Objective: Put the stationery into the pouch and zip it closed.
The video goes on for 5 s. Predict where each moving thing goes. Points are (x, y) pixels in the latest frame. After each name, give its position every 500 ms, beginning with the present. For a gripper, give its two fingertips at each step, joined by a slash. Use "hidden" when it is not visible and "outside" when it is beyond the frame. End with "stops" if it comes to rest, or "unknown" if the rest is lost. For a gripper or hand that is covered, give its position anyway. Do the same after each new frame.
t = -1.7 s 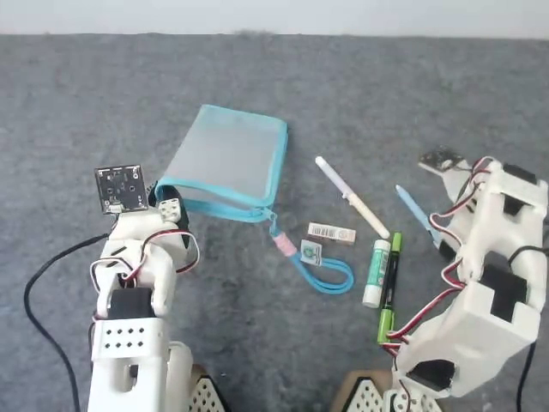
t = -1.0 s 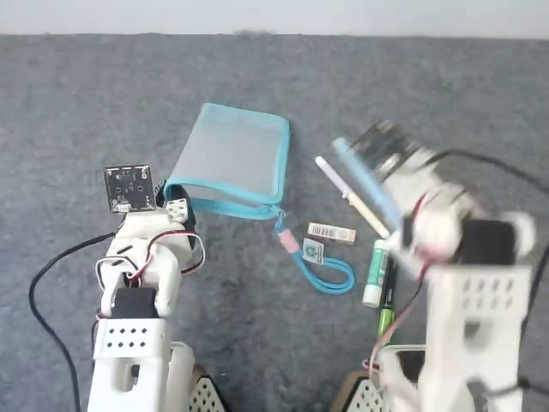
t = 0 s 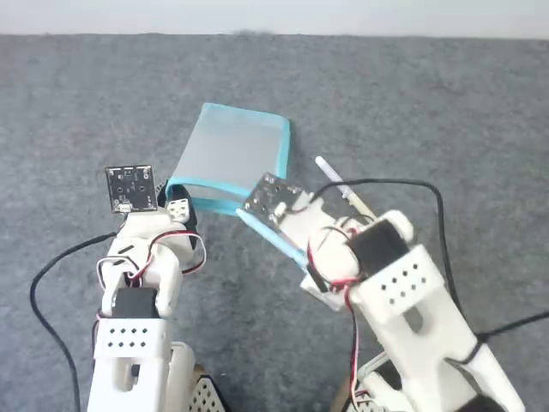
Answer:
blue mesh zipper pouch: (232, 161) (239, 160) (247, 159) (250, 159) (241, 159) (234, 160) (231, 160) stops
light blue pen: (279, 242) (266, 218) (253, 195) (244, 179) (235, 182) (237, 175) (255, 155) (257, 151) stops
green and black marker: hidden hidden hidden hidden hidden (390, 288) (390, 288) (388, 278) (386, 265) (383, 251) (374, 233)
left gripper: (166, 183)/(176, 185) (179, 186)/(189, 189) (193, 189)/(202, 192) (203, 191)/(213, 195) (187, 193)/(197, 196) (176, 193)/(185, 196) (172, 191)/(182, 194) stops
right gripper: (304, 269)/(311, 260) (285, 240)/(293, 232) (267, 212)/(275, 203) (255, 197)/(271, 184) (308, 203)/(329, 190) (346, 218)/(370, 205) (361, 244)/(384, 233) (368, 247)/(390, 238) (373, 244)/(394, 237) (377, 240)/(397, 235) (377, 235)/(395, 228)

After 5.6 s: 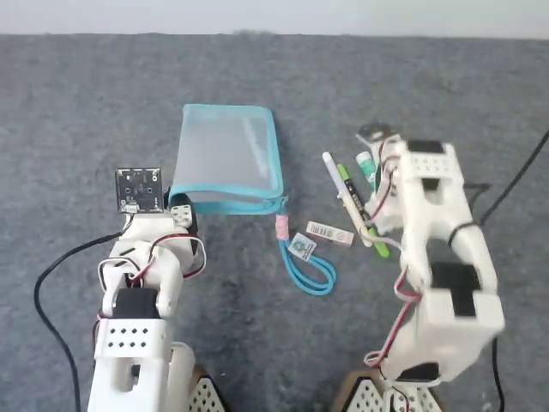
blue mesh zipper pouch: (228, 161) (228, 161) (228, 161) (228, 161) (228, 161) (228, 161) (233, 159) (262, 162) (262, 162) (253, 161) (252, 161)
light blue pen: (256, 150) (256, 150) (256, 150) (256, 150) (256, 150) (256, 150) (258, 149) hidden (282, 147) (277, 148) (276, 148)
green and black marker: (363, 210) (363, 211) (366, 209) (369, 202) (370, 192) (315, 216) (279, 221) (272, 196) (256, 152) (249, 141) (249, 141)
left gripper: (170, 191)/(179, 193) (170, 191)/(179, 193) (170, 191)/(179, 193) (170, 191)/(179, 193) (170, 191)/(179, 193) (170, 191)/(179, 193) (180, 191)/(189, 194) (218, 201)/(227, 205) (220, 201)/(228, 205) (199, 196)/(208, 199) (198, 196)/(208, 199)
right gripper: (378, 229)/(393, 220) (368, 237)/(386, 225) (375, 236)/(388, 226) (383, 235)/(394, 228) (386, 238)/(397, 231) (335, 249)/(345, 240) (297, 241)/(305, 231) (278, 207)/(287, 198) (296, 185)/(313, 173) (347, 186)/(370, 173) (372, 201)/(393, 188)

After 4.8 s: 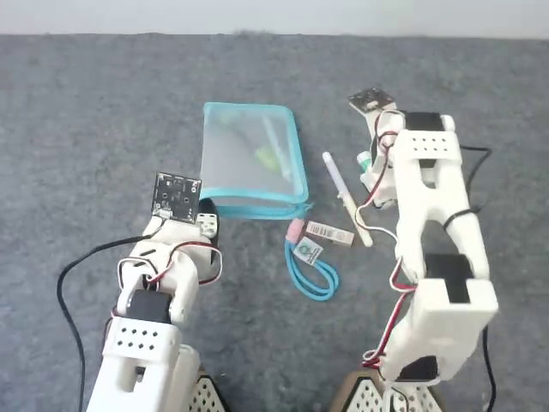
green and white glue stick: (376, 183) (376, 183) (380, 186) (359, 192) (322, 200) (284, 207) hidden hidden (226, 136) (233, 136) (233, 136)
left gripper: (198, 196)/(208, 199) (198, 196)/(208, 199) (198, 196)/(208, 199) (198, 196)/(208, 199) (198, 196)/(208, 199) (198, 196)/(208, 199) (208, 196)/(217, 200) (220, 197)/(228, 200) (219, 197)/(227, 200) (212, 197)/(220, 201) (212, 197)/(220, 201)
right gripper: (373, 200)/(394, 187) (371, 202)/(391, 189) (379, 207)/(396, 197) (360, 212)/(375, 203) (323, 216)/(336, 205) (286, 221)/(298, 208) (263, 205)/(278, 191) (258, 186)/(276, 171) (283, 205)/(301, 190) (331, 245)/(350, 231) (346, 240)/(367, 226)

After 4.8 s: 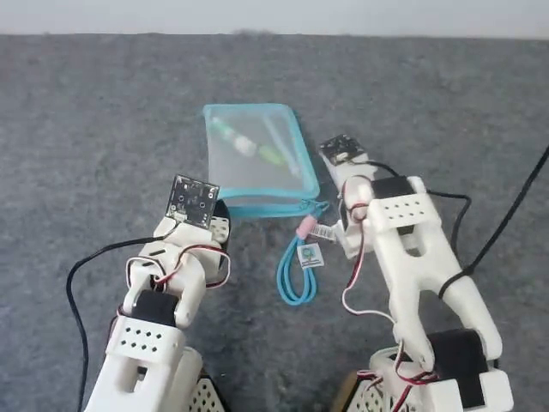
lilac and cream pen: hidden hidden (347, 199) (337, 208) (327, 218) (318, 221) (314, 202) (292, 235) (284, 221) (289, 195) hidden
right gripper: (346, 243)/(367, 229) (347, 236)/(368, 221) (358, 229)/(368, 222) (353, 240)/(363, 232) (349, 250)/(358, 241) (345, 256)/(354, 246) (343, 242)/(353, 233) (326, 267)/(335, 257) (305, 242)/(313, 233) (285, 206)/(295, 197) (249, 199)/(261, 188)

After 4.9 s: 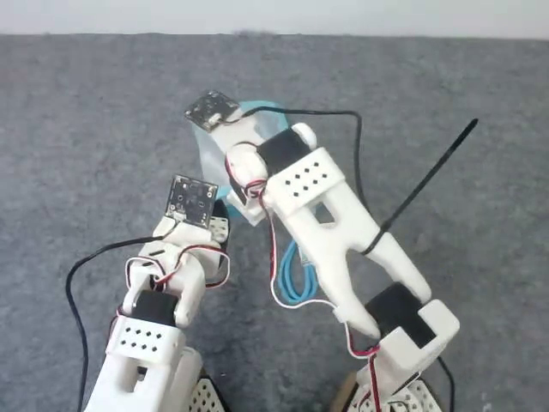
right gripper: (245, 201)/(256, 191) (265, 193)/(281, 177) (319, 236)/(339, 223) (317, 241)/(334, 226) (328, 245)/(327, 225) (337, 244)/(337, 226) (342, 249)/(348, 235) (372, 246)/(383, 236) (395, 245)/(408, 237) (376, 251)/(389, 242) (358, 257)/(370, 246)

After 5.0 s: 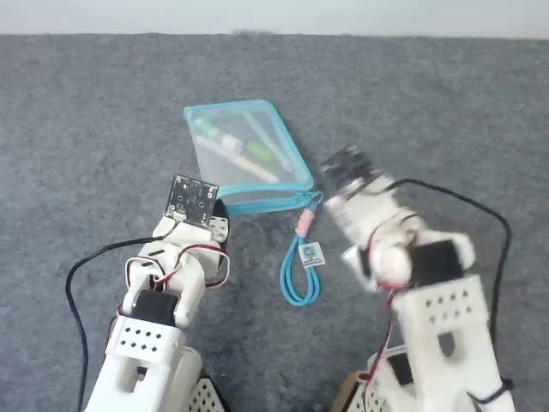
eraser with barcode sleeve: hidden (278, 210) hidden hidden (246, 170) (246, 170) (244, 173) stops
right gripper: (358, 257)/(370, 246) (293, 228)/(305, 218) (261, 198)/(273, 187) (257, 173)/(271, 160) (266, 152)/(284, 136) (311, 210)/(335, 198) (299, 227)/(323, 218) (298, 226)/(321, 221) (297, 228)/(317, 225) (298, 227)/(314, 225) (299, 226)/(311, 225)

